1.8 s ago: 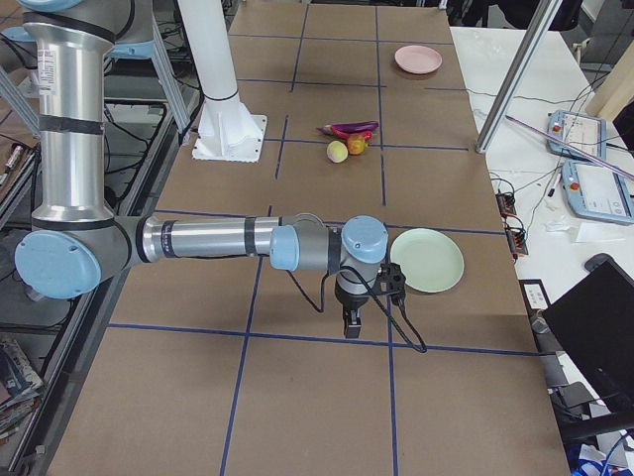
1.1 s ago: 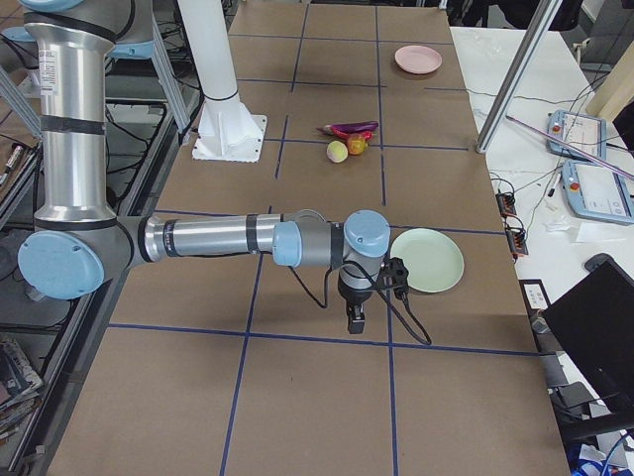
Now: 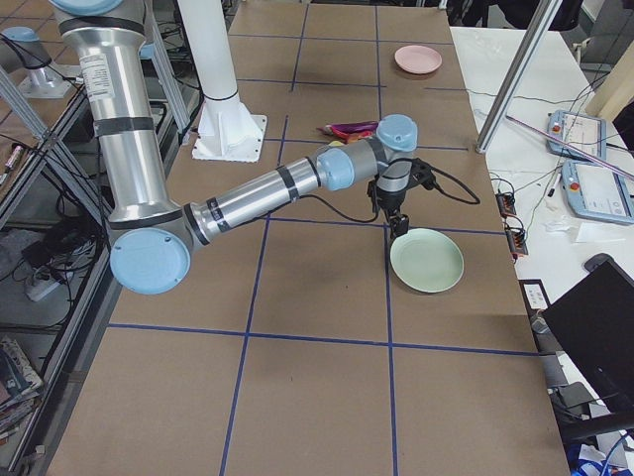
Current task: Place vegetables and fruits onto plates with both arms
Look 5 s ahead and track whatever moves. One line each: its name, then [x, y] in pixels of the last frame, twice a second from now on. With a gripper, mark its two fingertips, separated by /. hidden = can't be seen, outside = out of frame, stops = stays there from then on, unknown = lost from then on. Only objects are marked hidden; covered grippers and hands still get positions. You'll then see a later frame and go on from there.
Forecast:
yellow peach: [337, 152] [337, 152] [337, 152] [337, 152] [338, 152] [344, 151] [368, 154] [405, 188] [421, 226] [417, 263] [413, 263]
robot's right gripper: [377, 185]/[396, 205] [357, 139]/[373, 154] [335, 130]/[349, 141] [331, 138]/[345, 148] [331, 147]/[344, 156] [334, 146]/[345, 154] [360, 142]/[369, 153] [404, 172]/[410, 186] [427, 227]/[433, 244] [410, 255]/[415, 275] [407, 247]/[414, 272]

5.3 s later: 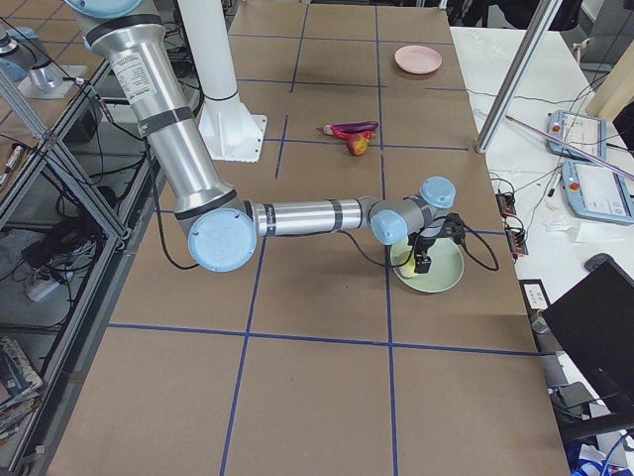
purple eggplant: [351, 127] [351, 127] [351, 127] [350, 127] [350, 128] [345, 132] [342, 132] [343, 129] [363, 105] [393, 70] [408, 54]
robot's left gripper: outside/[358, 1] [368, 19]/[362, 27] [370, 55]/[367, 63] [366, 100]/[368, 111] [361, 113]/[365, 125] [357, 119]/[361, 131] [355, 122]/[359, 133] [356, 127]/[358, 132] [373, 108]/[376, 113] [407, 67]/[409, 72] [424, 51]/[425, 56]
robot's right gripper: [411, 246]/[417, 271] [420, 254]/[428, 282] [400, 292]/[412, 324] [391, 297]/[403, 329] stops

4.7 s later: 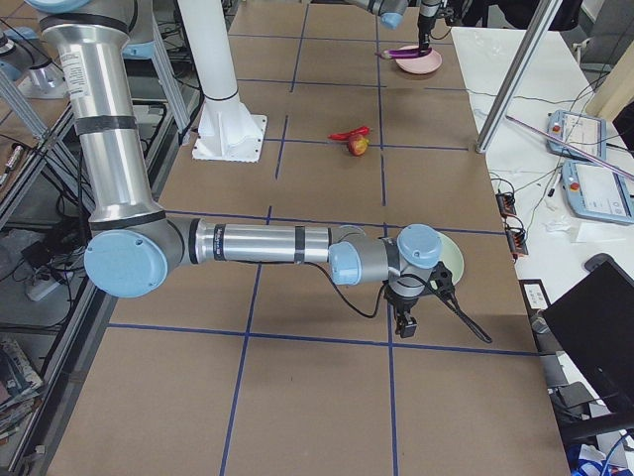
robot's left gripper: [417, 55]/[418, 59] [426, 49]/[427, 54] [426, 45]/[427, 55] [415, 37]/[417, 47] [400, 22]/[401, 31] [377, 11]/[378, 20] stops
robot's right gripper: [388, 299]/[399, 331] [388, 299]/[399, 331] [388, 296]/[399, 328] [389, 263]/[402, 292] [387, 211]/[397, 236] [380, 165]/[386, 187] [364, 124]/[371, 141] [354, 118]/[362, 132] [353, 127]/[361, 140] [353, 136]/[360, 149] [351, 140]/[359, 152]

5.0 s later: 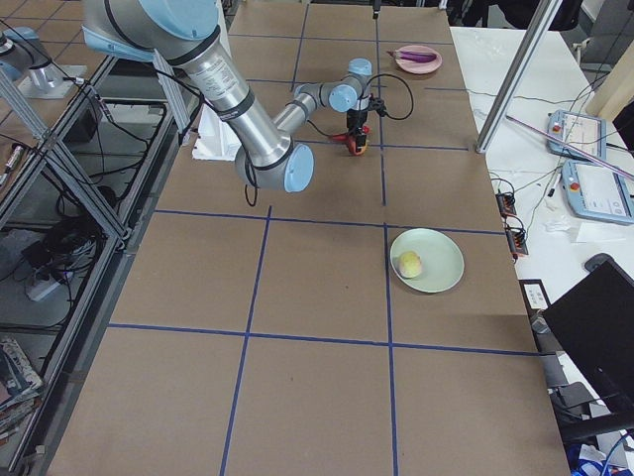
red-yellow pomegranate: [357, 145] [371, 142] [405, 183] [433, 224] [429, 248] stops
robot's left gripper: [374, 12]/[374, 21] [374, 12]/[374, 21] [374, 12]/[374, 21] [374, 12]/[374, 21] [374, 13]/[374, 22] [373, 19]/[371, 28] [369, 38]/[368, 47] [362, 66]/[363, 77] [360, 94]/[365, 106] [360, 118]/[366, 132] [357, 127]/[362, 139]
robot's right gripper: [351, 140]/[359, 152] [369, 139]/[374, 150] [410, 171]/[419, 183] [428, 226]/[441, 242] [421, 244]/[435, 261] [434, 240]/[450, 262] [431, 260]/[444, 289] [363, 307]/[369, 341] [344, 311]/[346, 346] stops

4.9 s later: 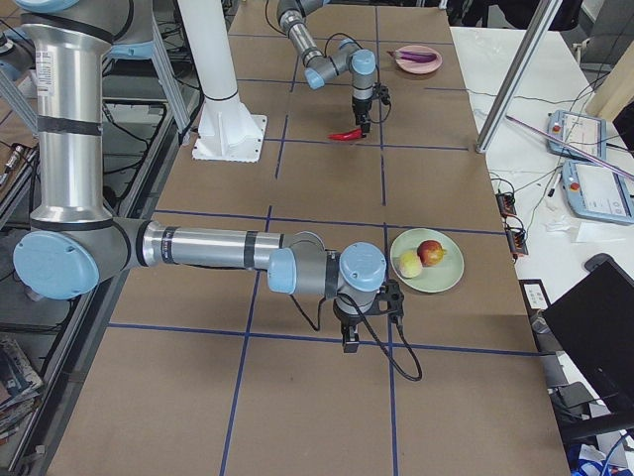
red chili pepper: [349, 135] [371, 111] [394, 87] [408, 72] [414, 65] stops
robot's left gripper: [357, 126]/[363, 138] [359, 131]/[361, 136] [389, 104]/[390, 108] [421, 62]/[422, 67] [425, 53]/[426, 58] [423, 50]/[424, 63] [404, 38]/[404, 48] [378, 23]/[376, 30] outside/[358, 2] outside outside
robot's right gripper: [344, 308]/[347, 343] [345, 307]/[348, 342] [346, 307]/[349, 342] [345, 307]/[348, 342] [344, 307]/[348, 343] [345, 307]/[348, 342] [345, 306]/[348, 341] [346, 305]/[349, 340] [346, 304]/[349, 339] [340, 302]/[343, 337] [329, 302]/[332, 337]

